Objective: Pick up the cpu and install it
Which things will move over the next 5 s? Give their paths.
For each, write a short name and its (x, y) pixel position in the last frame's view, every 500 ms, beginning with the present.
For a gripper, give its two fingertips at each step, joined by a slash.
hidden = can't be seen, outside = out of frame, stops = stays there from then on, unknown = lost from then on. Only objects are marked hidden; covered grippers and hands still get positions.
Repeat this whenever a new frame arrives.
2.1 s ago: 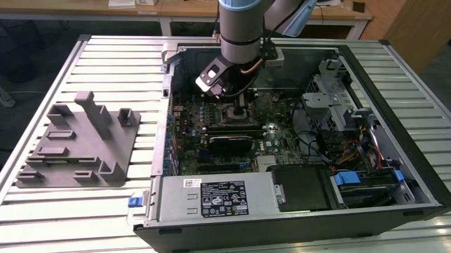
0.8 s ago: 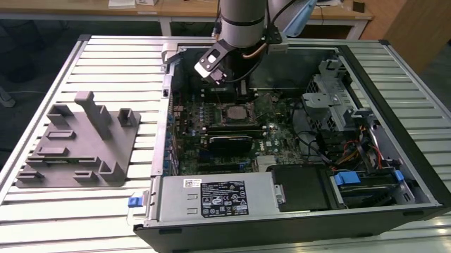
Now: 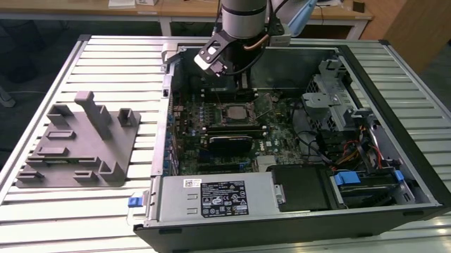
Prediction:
gripper: (240, 98)/(240, 98) (240, 98)/(240, 98) (240, 98)/(240, 98) (241, 98)/(241, 98) (245, 98)/(245, 98) (250, 98)/(250, 98) (257, 98)/(257, 98) (263, 98)/(263, 98) (269, 98)/(269, 98) (274, 98)/(274, 97) (278, 98)/(278, 97)

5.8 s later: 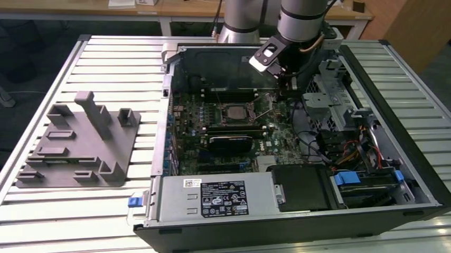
metal CPU socket retention frame: (262, 105) (262, 105) (262, 105) (262, 105) (260, 104) (254, 102) (249, 103) (241, 108) (237, 113) stops
gripper: (280, 100)/(280, 99) (279, 102)/(279, 102) (279, 103)/(279, 103) (276, 103)/(276, 103) (271, 103)/(271, 103) (264, 103)/(264, 103) (257, 103)/(257, 103) (253, 103)/(253, 103) (253, 103)/(253, 103) stops

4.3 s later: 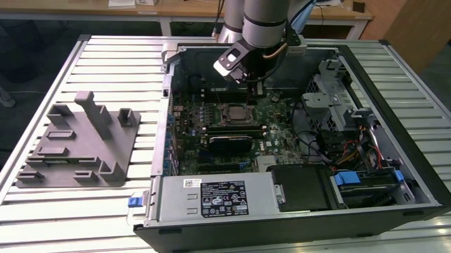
gripper: (251, 104)/(251, 103) (250, 104)/(250, 103) (248, 104)/(248, 104) (245, 104)/(245, 104) (242, 105)/(242, 105) (240, 105)/(240, 105) (237, 106)/(237, 106) stops

